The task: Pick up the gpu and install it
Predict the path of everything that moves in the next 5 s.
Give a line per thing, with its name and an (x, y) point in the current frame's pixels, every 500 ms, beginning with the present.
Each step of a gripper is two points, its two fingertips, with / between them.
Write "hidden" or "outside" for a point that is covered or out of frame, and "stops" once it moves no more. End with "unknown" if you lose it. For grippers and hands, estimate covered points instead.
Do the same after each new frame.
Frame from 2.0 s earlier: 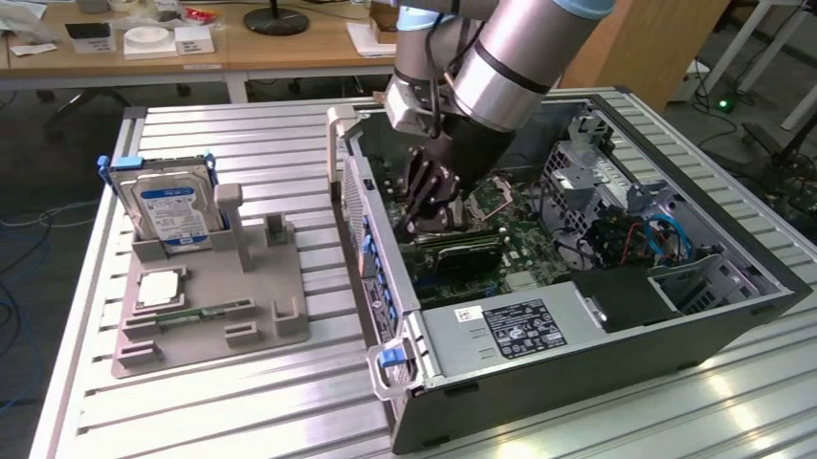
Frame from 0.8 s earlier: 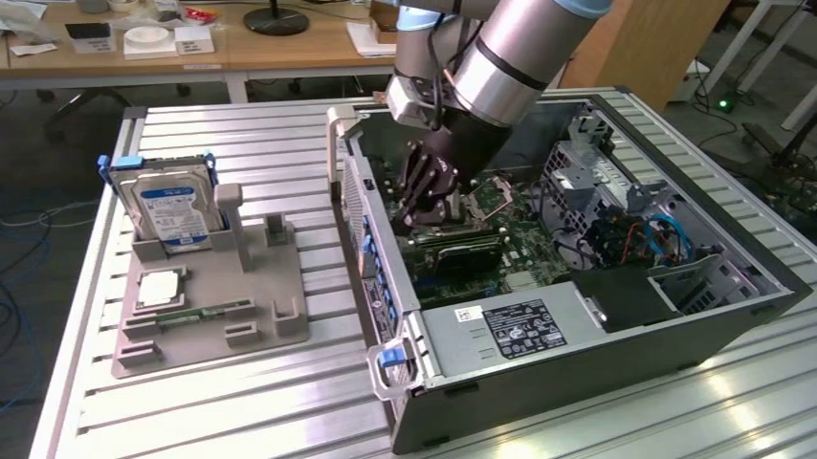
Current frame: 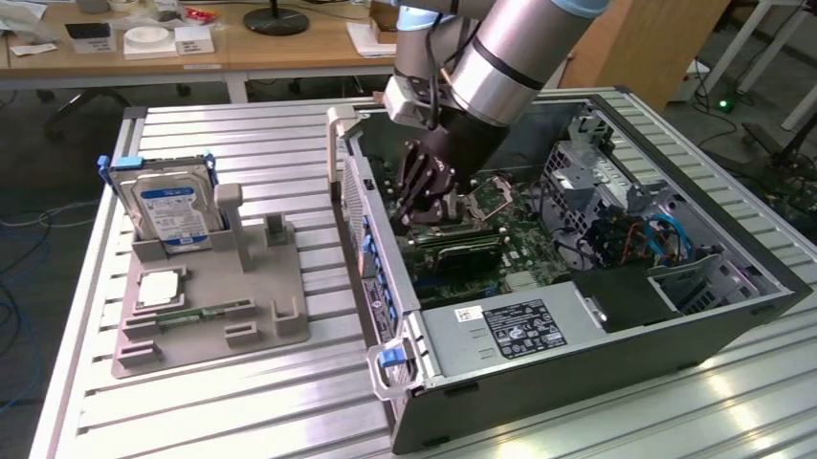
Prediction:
gripper: (396, 233)/(396, 233) (396, 234)/(396, 235) (397, 237)/(397, 237) (397, 238)/(397, 238) (397, 239)/(397, 239) (397, 241)/(397, 241) (396, 241)/(397, 241) (400, 242)/(401, 242) (411, 242)/(411, 243) (411, 242)/(411, 243) (411, 233)/(411, 234)

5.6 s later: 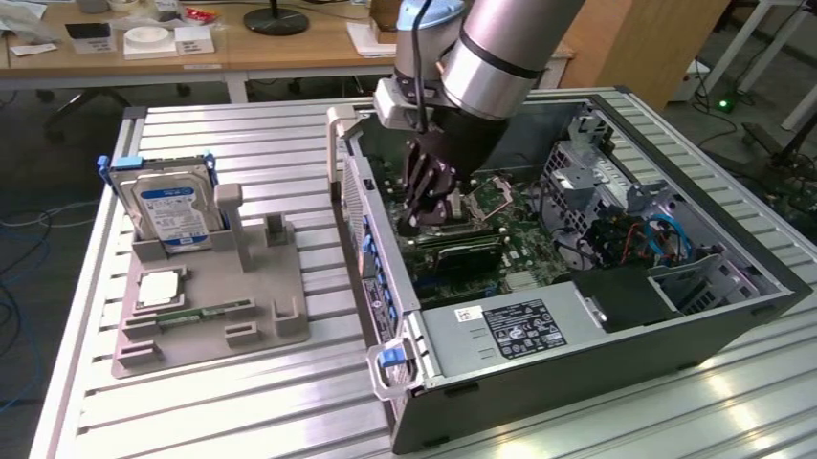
gripper: (405, 234)/(405, 234) (401, 235)/(402, 236) (398, 236)/(398, 237) (395, 238)/(395, 238) (396, 243)/(396, 243) (400, 245)/(400, 245) (406, 244)/(406, 244) (417, 243)/(417, 243) (424, 243)/(424, 244) stops

